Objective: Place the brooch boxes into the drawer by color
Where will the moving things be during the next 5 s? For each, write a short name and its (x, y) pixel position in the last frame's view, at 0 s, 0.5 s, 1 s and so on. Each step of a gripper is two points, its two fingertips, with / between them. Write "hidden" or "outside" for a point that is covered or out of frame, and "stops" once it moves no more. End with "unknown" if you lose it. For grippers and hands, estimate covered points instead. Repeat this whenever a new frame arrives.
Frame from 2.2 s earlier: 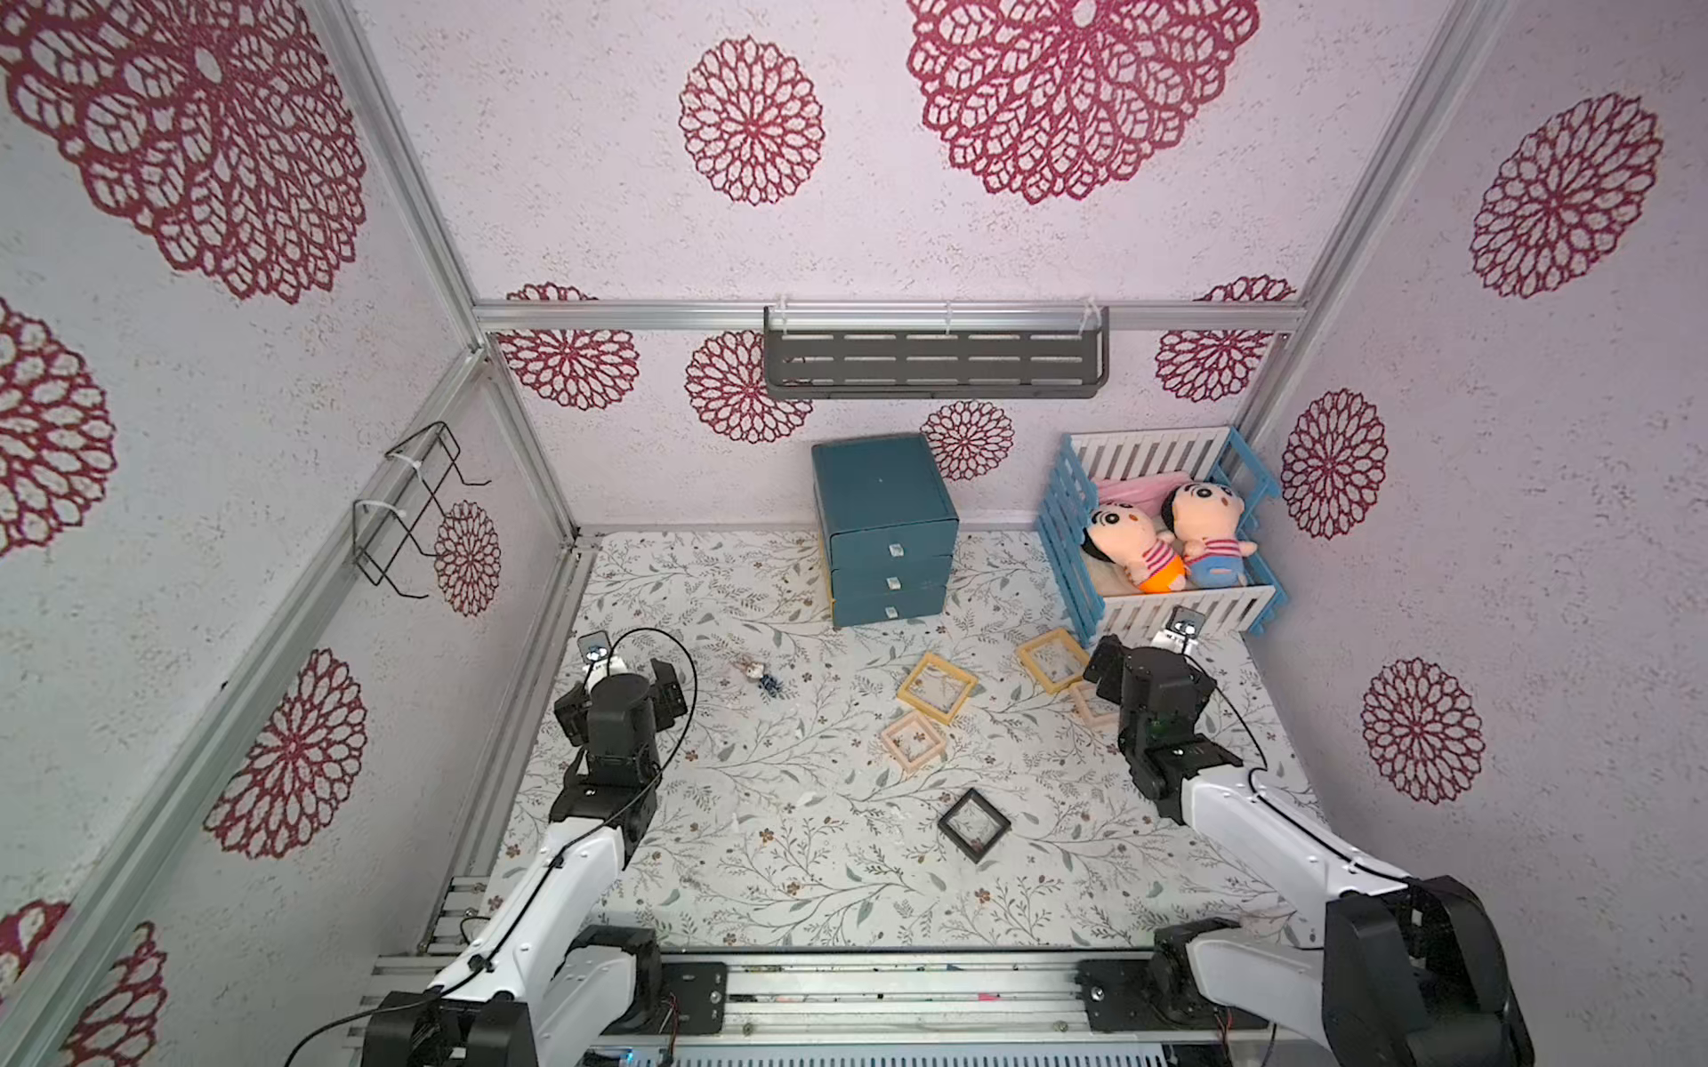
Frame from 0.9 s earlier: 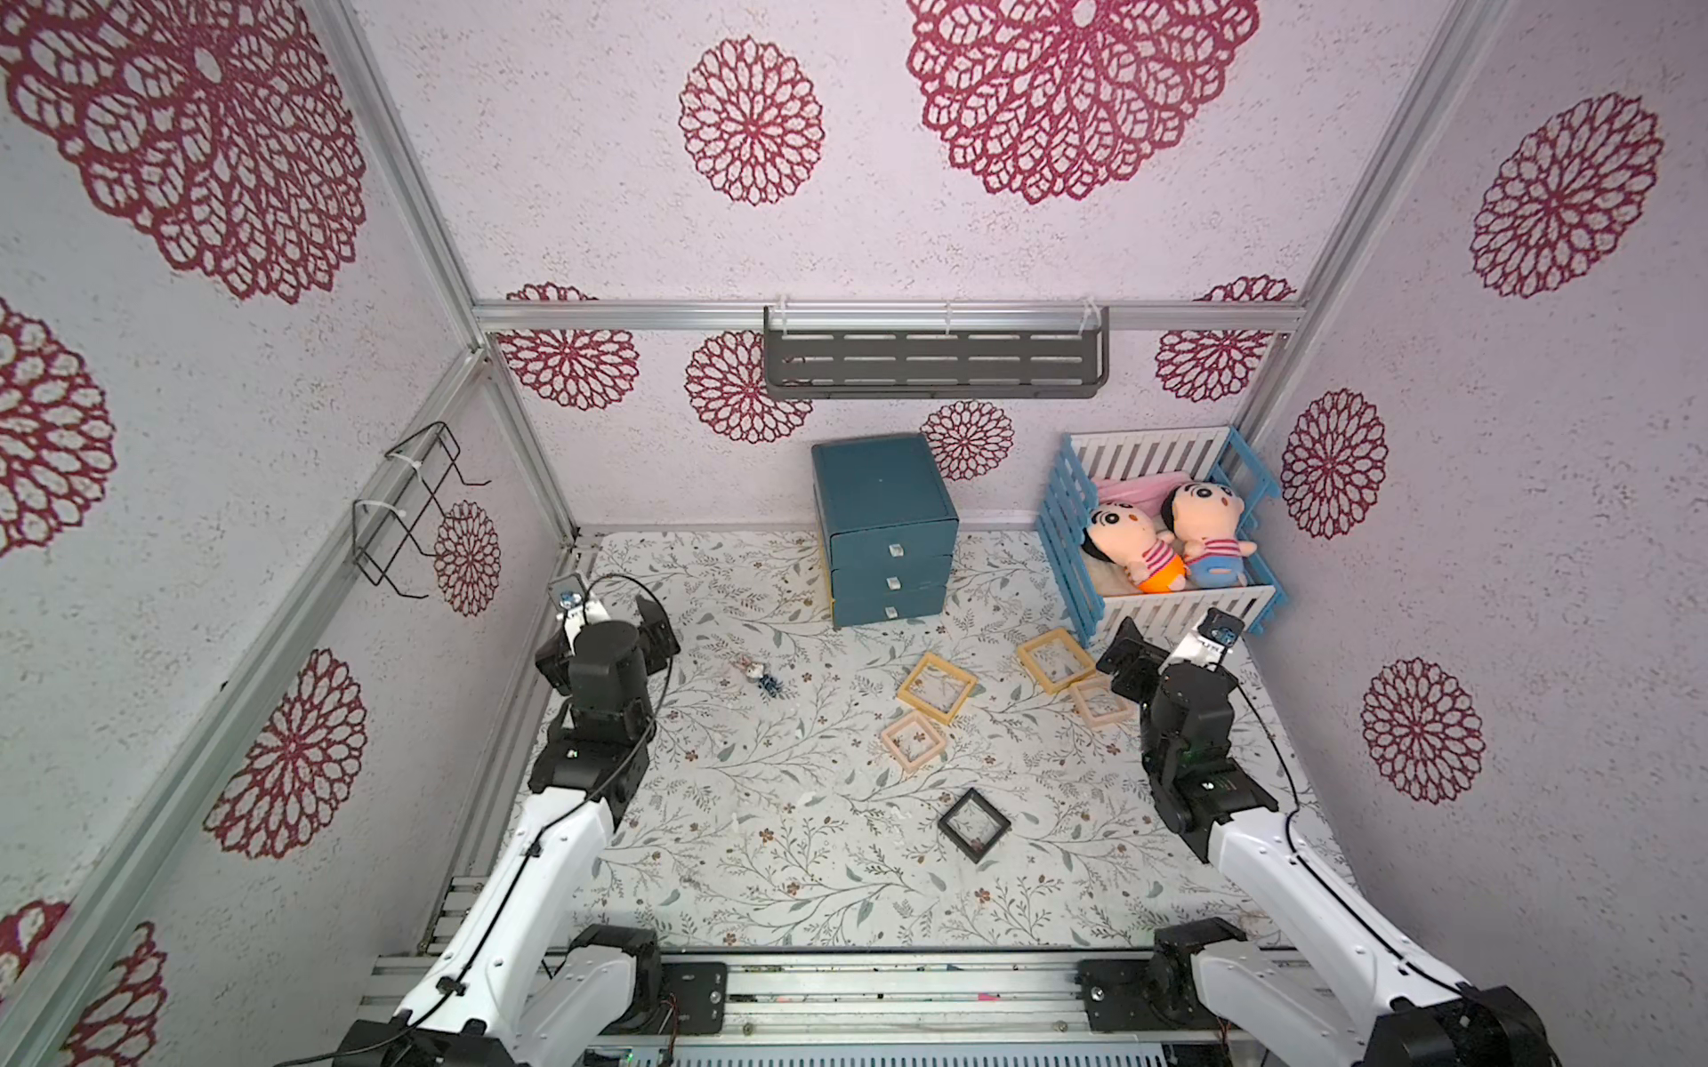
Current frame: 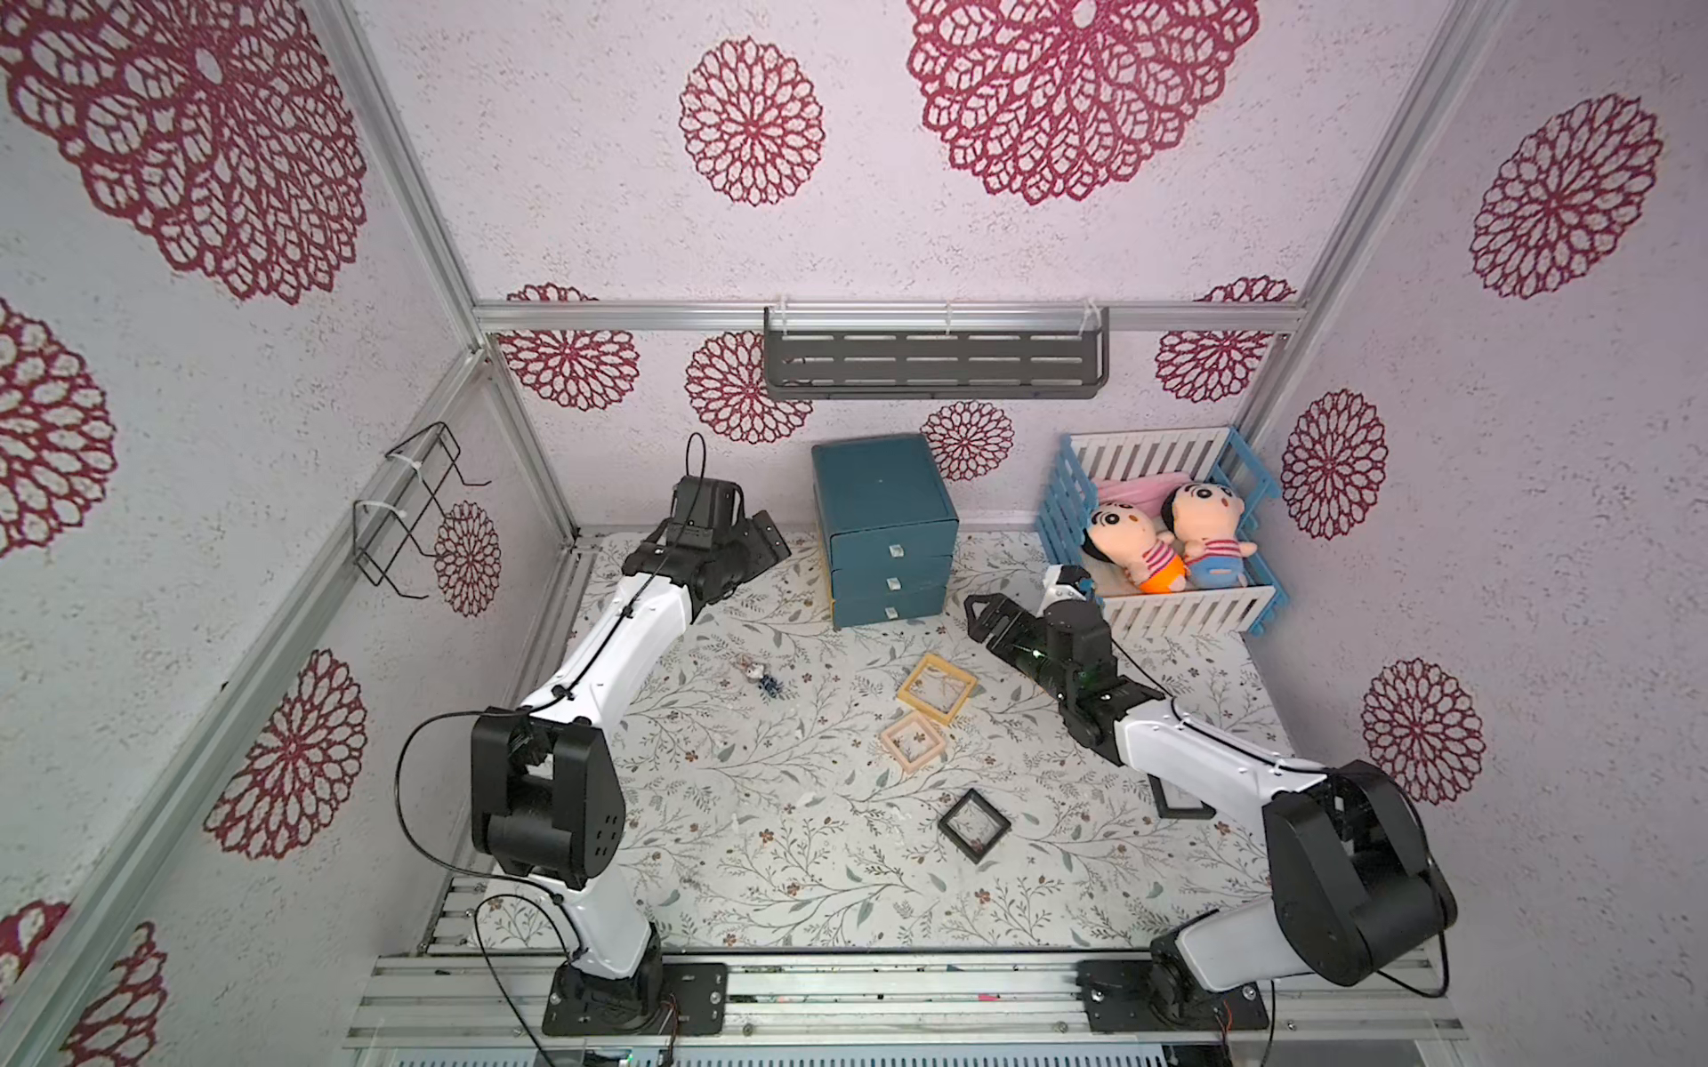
teal top drawer: (886, 507) (886, 507) (886, 507) (886, 507) (886, 507) (886, 507) (890, 526) (896, 548) (902, 566) stops
robot's left gripper: (730, 570)/(778, 538) (780, 538)/(818, 510) (801, 529)/(834, 505) (810, 528)/(836, 507) (810, 525)/(836, 505) (811, 524)/(836, 504) (813, 523)/(835, 505) (815, 522)/(835, 505) (814, 522)/(836, 504) (807, 515)/(835, 493) (777, 510)/(808, 488)
robot's right gripper: (967, 600)/(1005, 627) (944, 581)/(951, 605) (918, 568)/(919, 592) (903, 560)/(902, 580) (893, 541)/(892, 557) (889, 544)/(889, 545) (892, 555)/(892, 556) (906, 592)/(906, 593) (912, 613)/(912, 617) (924, 599)/(933, 630) (965, 634)/(988, 655)

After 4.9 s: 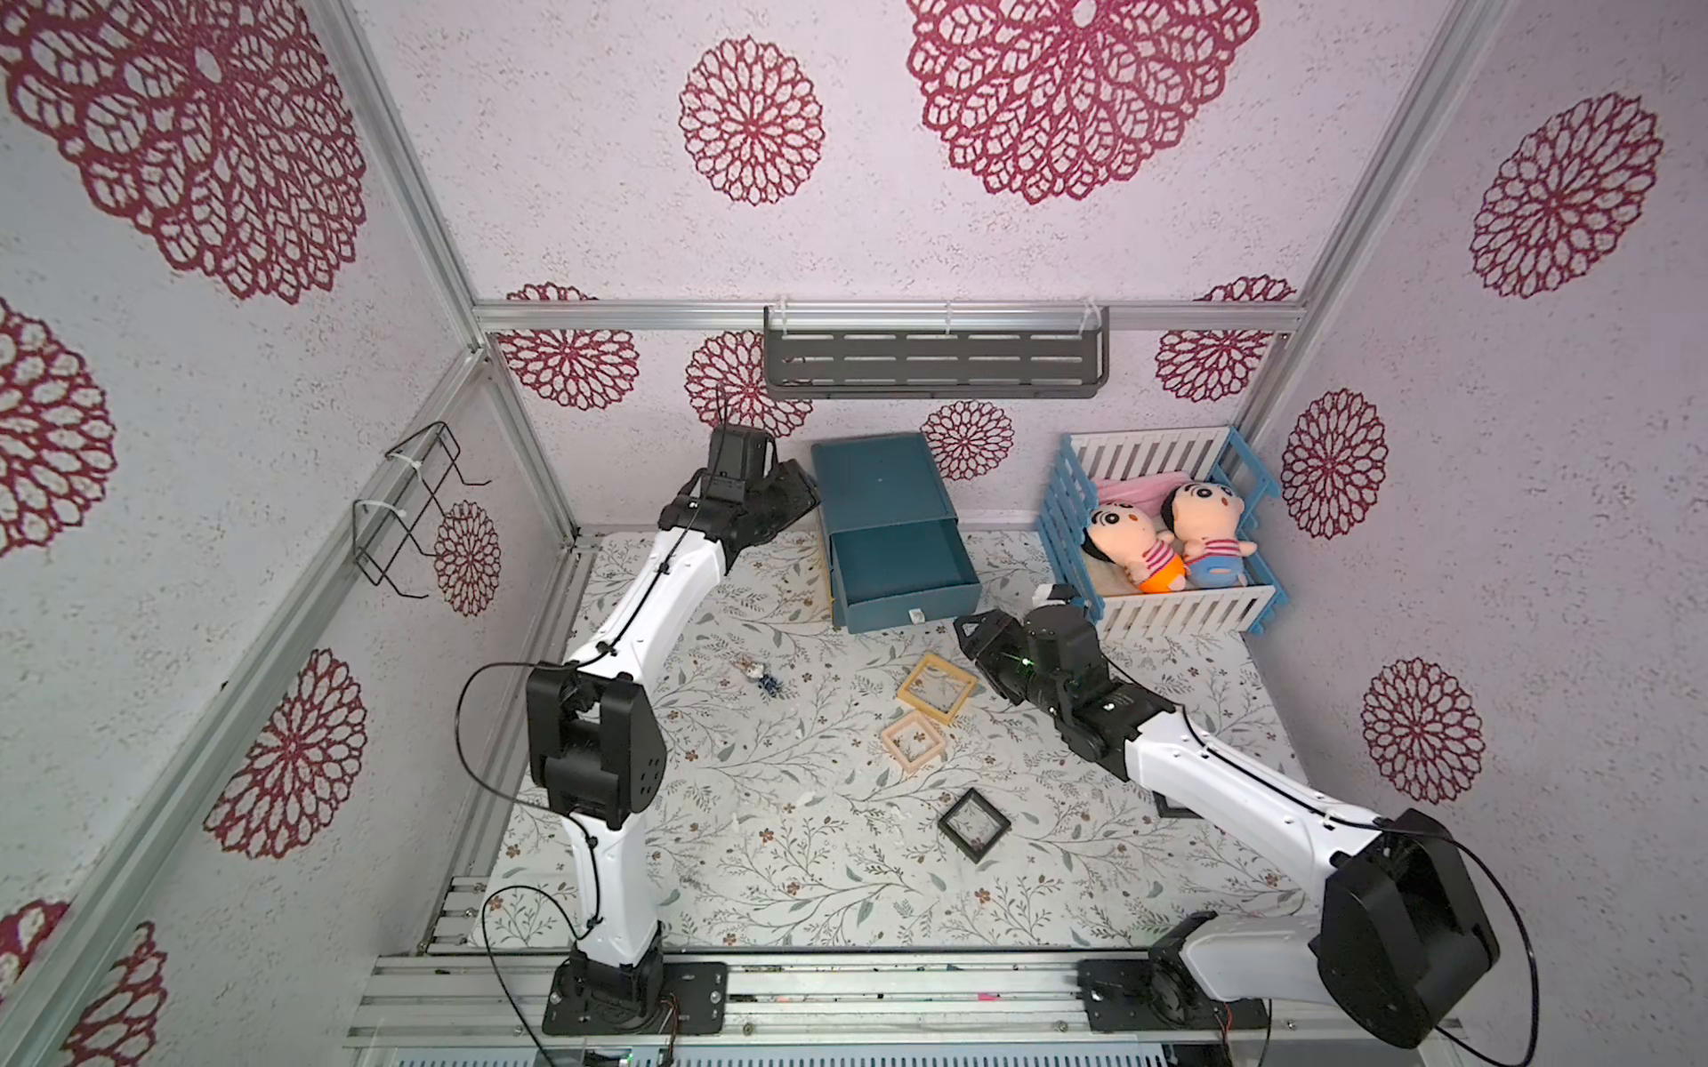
yellow square brooch box: (937, 686) (937, 686) (937, 686) (937, 686) (937, 686) (937, 686) (940, 688) (955, 690) (980, 689) (995, 680) (954, 622)
robot's left gripper: (788, 507)/(818, 484) (772, 552)/(805, 533) (765, 627)/(799, 613) (790, 697)/(823, 693) (780, 758)/(815, 763) (774, 752)/(809, 756) (772, 746)/(808, 750) (774, 746)/(810, 750) (791, 733)/(826, 739) (829, 706)/(864, 718) (840, 648)/(880, 657)
robot's right gripper: (955, 622)/(974, 646) (972, 671)/(997, 687) (960, 695)/(985, 710) (952, 689)/(975, 704) (949, 691)/(969, 705) (951, 694)/(968, 706) (954, 700)/(966, 709) (970, 707)/(976, 710) (999, 697)/(1005, 699) (1033, 694)/(1041, 695) (1001, 598)/(1008, 598)

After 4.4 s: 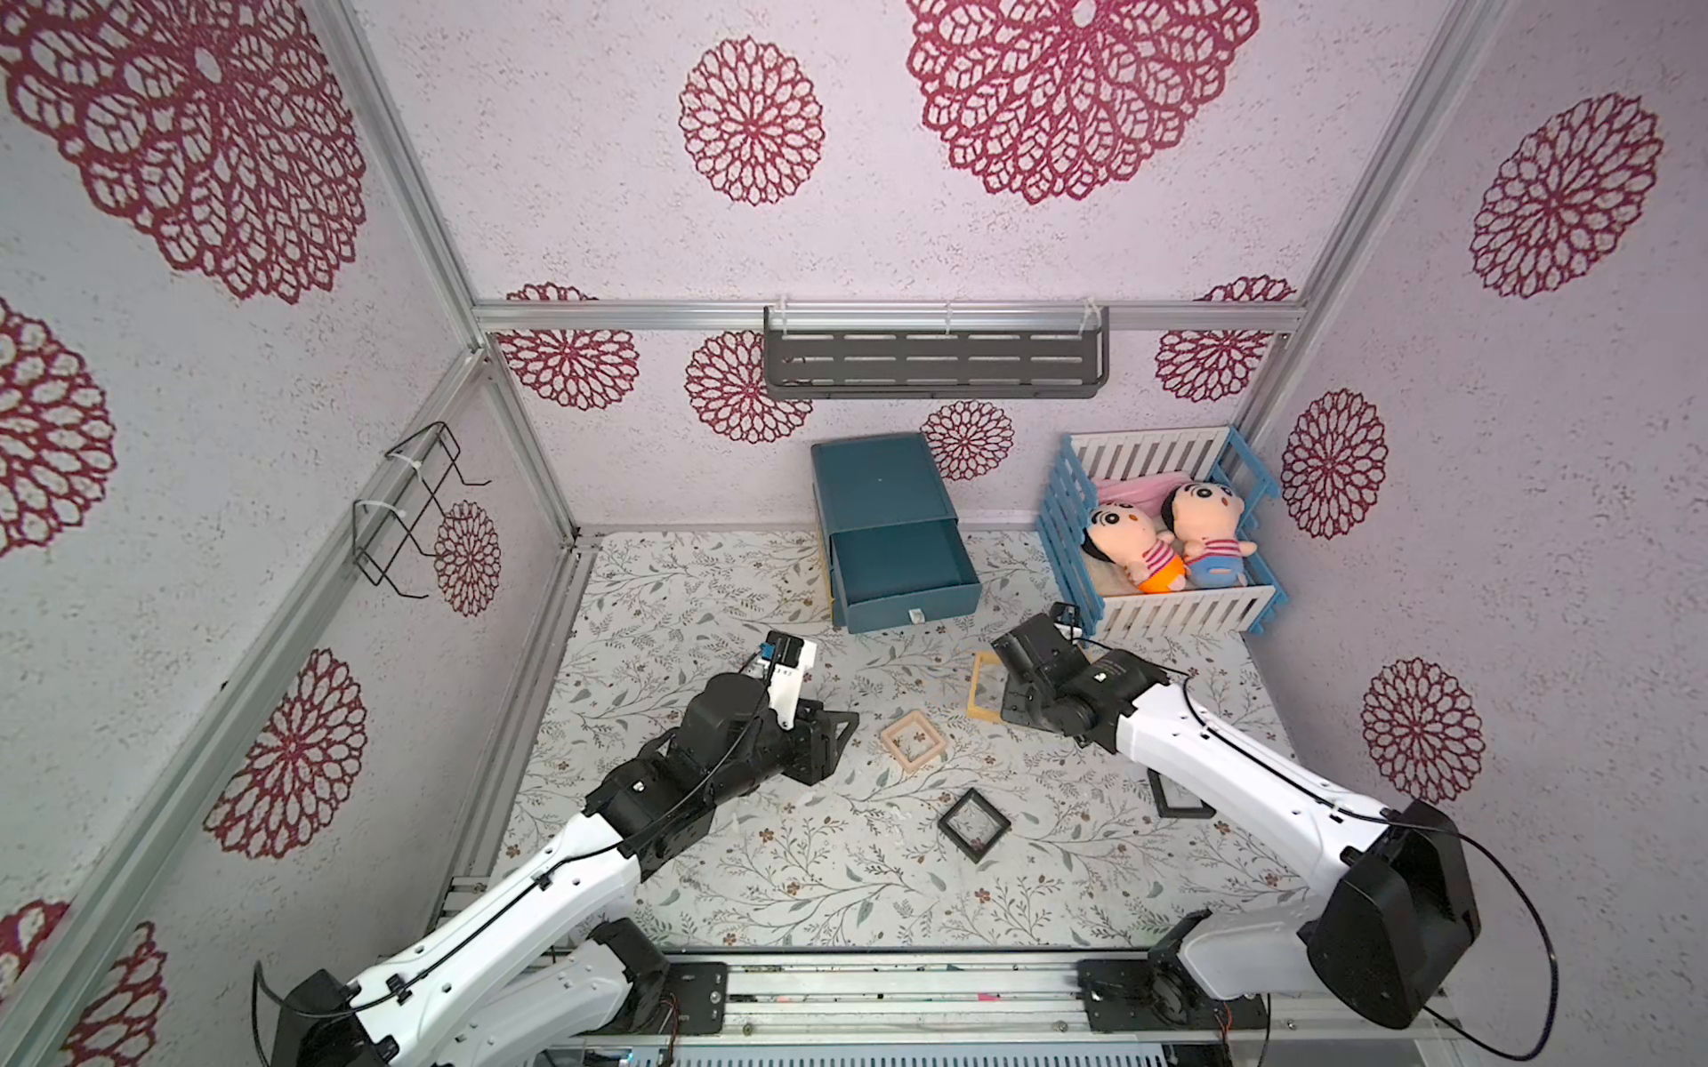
yellow square brooch box: (1001, 688) (960, 630) (919, 571) (897, 550) (905, 566) stops
robot's left gripper: (823, 710)/(859, 722) (840, 653)/(879, 663) (821, 619)/(863, 618) (806, 610)/(848, 606) (812, 612)/(853, 607) (825, 616)/(865, 612) (828, 618)/(867, 614) (842, 623)/(881, 625) (876, 688)/(911, 705) stops
robot's right gripper: (1031, 699)/(1038, 701) (1010, 608)/(1017, 609) (942, 546)/(949, 545) (924, 548)/(931, 547) (929, 562)/(936, 562) (927, 568)/(934, 567) (916, 563)/(935, 561) (946, 507)/(970, 509) (1102, 635)/(1122, 650) (1100, 662)/(1115, 676) (1078, 639)/(1089, 648)

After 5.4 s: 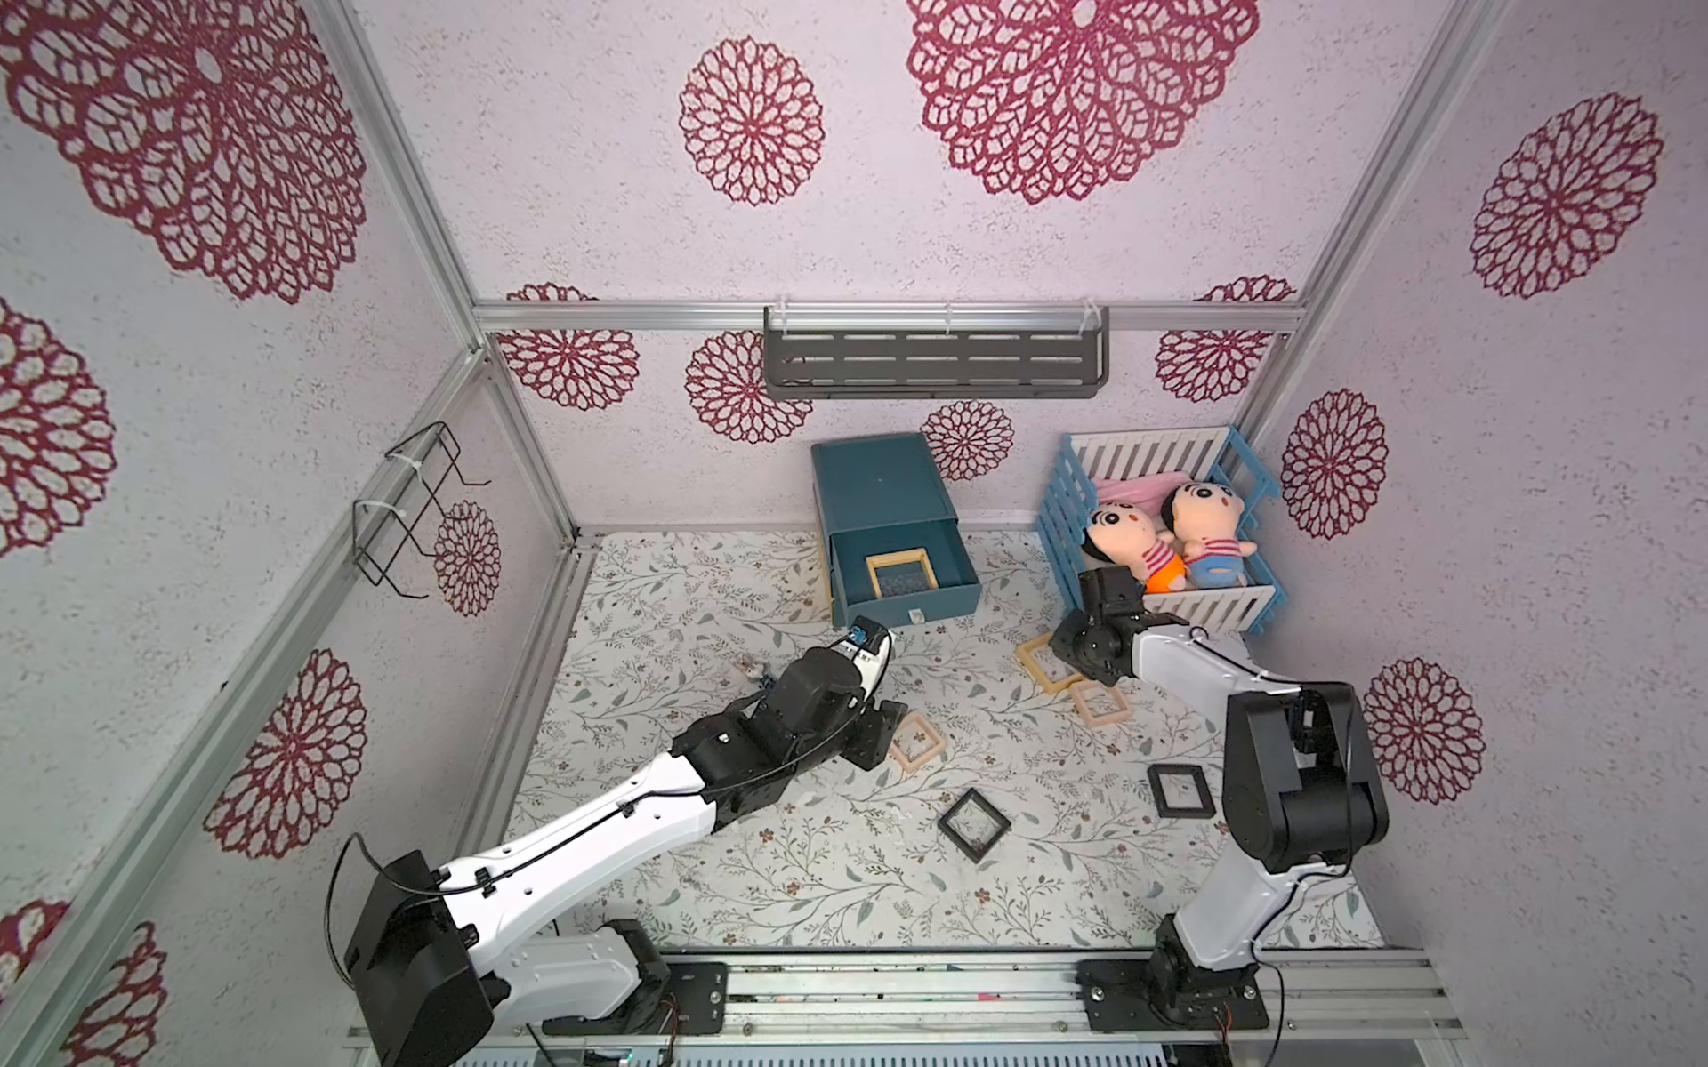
yellow square brooch box: (1054, 659) (1054, 659) (1054, 659) (1054, 659) (1054, 658) (1055, 655) (1056, 649) (1057, 634) (1064, 595) (1032, 533) (933, 531)
robot's left gripper: (869, 692)/(905, 711) (868, 692)/(904, 710) (866, 690)/(903, 708) (866, 689)/(903, 707) (866, 690)/(903, 708) (866, 690)/(903, 708) (867, 691)/(904, 709) (869, 690)/(906, 708) (886, 663)/(923, 683) (864, 629)/(904, 641) (812, 620)/(855, 624)
robot's right gripper: (1067, 646)/(1078, 654) (1055, 670)/(1065, 680) (1056, 679)/(1066, 691) (1056, 679)/(1065, 690) (1056, 680)/(1065, 691) (1061, 681)/(1065, 686) (1067, 679)/(1071, 683) (1072, 664)/(1077, 667) (1099, 622)/(1104, 624) (1059, 539)/(1065, 540) (945, 530)/(951, 529)

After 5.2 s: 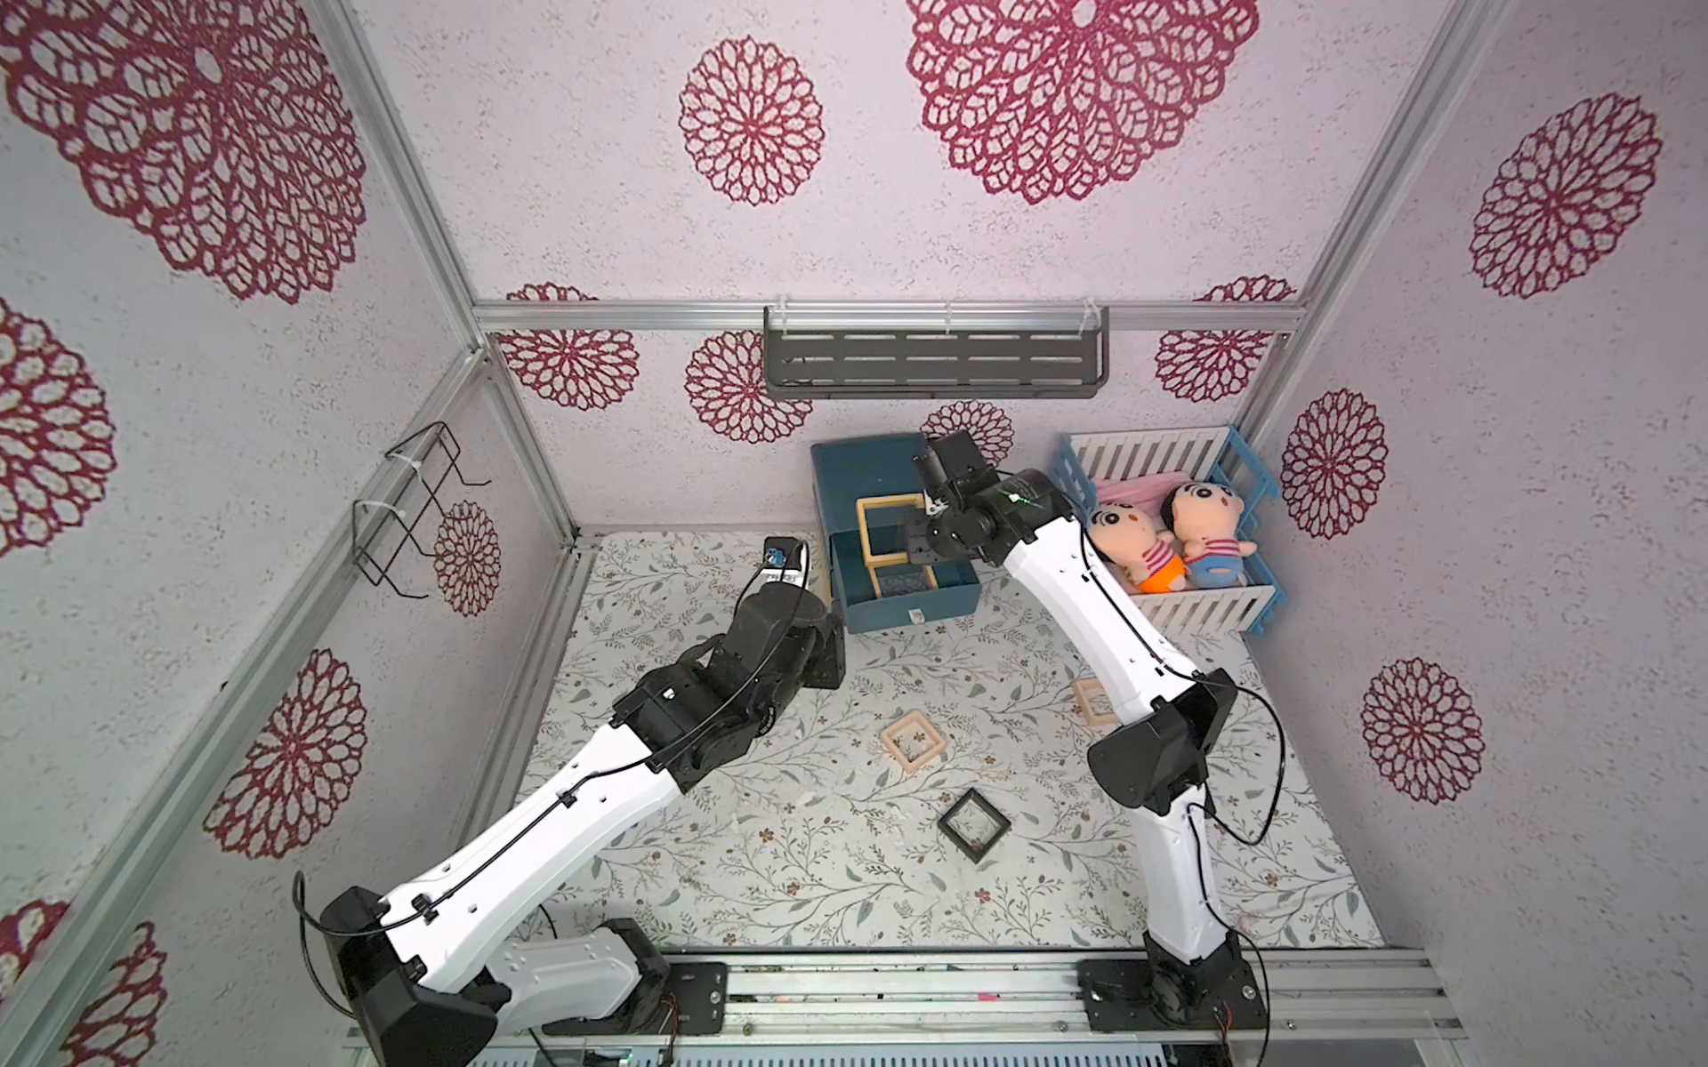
yellow square brooch box: (894, 531) (889, 555) (897, 566) stops
robot's left gripper: (796, 619)/(839, 620) (793, 619)/(837, 620) (798, 620)/(841, 622) (800, 622)/(843, 624) (802, 622)/(845, 624) (797, 620)/(842, 621) (780, 605)/(826, 602) (766, 585)/(811, 571) (785, 557)/(824, 538) (793, 521)/(826, 501) (807, 516)/(836, 496)
robot's right gripper: (926, 542)/(931, 541) (922, 565)/(928, 565) (926, 576)/(932, 575) (930, 574)/(935, 573) (924, 572)/(944, 571) (917, 552)/(948, 552) (931, 516)/(963, 522) (957, 644)/(974, 663) (947, 633)/(951, 653) (936, 631)/(936, 651) (932, 630)/(930, 651)

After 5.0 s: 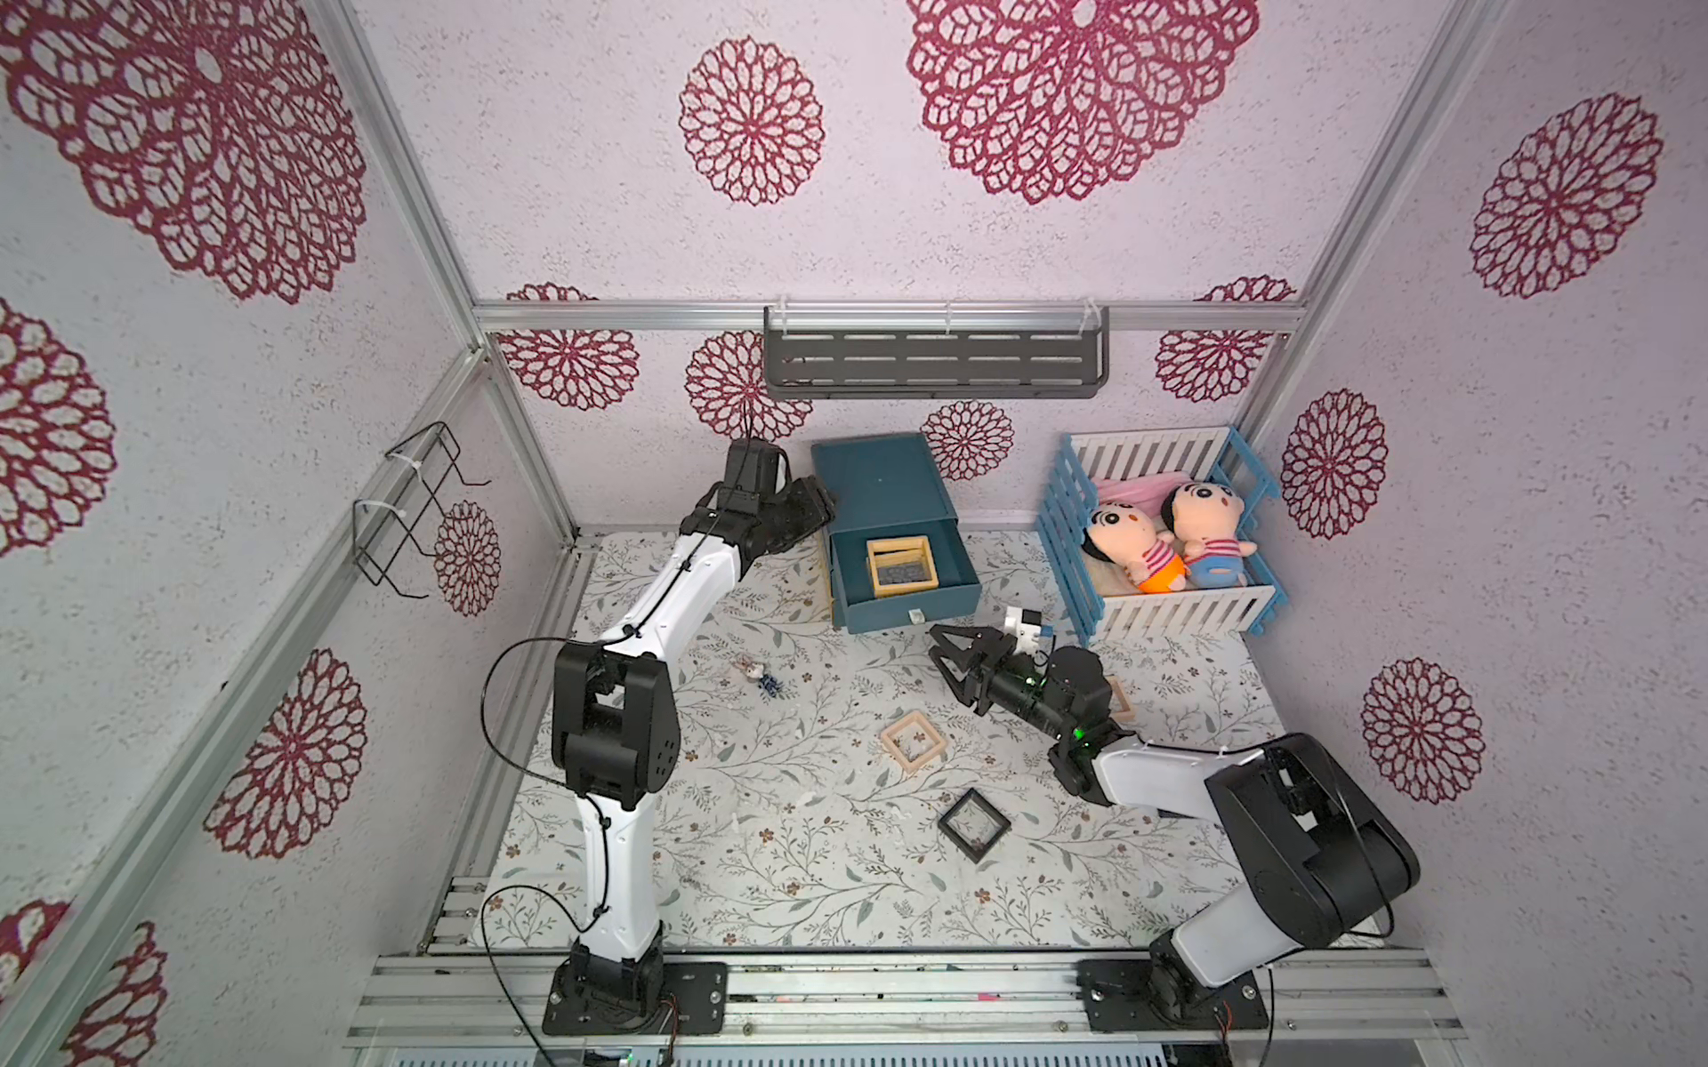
teal top drawer: (902, 568) (902, 568) (902, 568) (901, 565) (898, 549) (892, 528) (886, 511) stops
robot's right gripper: (931, 630)/(930, 651) (924, 621)/(922, 640) (918, 614)/(917, 628) (915, 616)/(915, 617) (911, 593)/(911, 594) (901, 570)/(901, 571) (896, 554)/(896, 555) (895, 549)/(895, 551) (912, 557)/(913, 583) (906, 588)/(908, 608) (895, 575)/(896, 593)

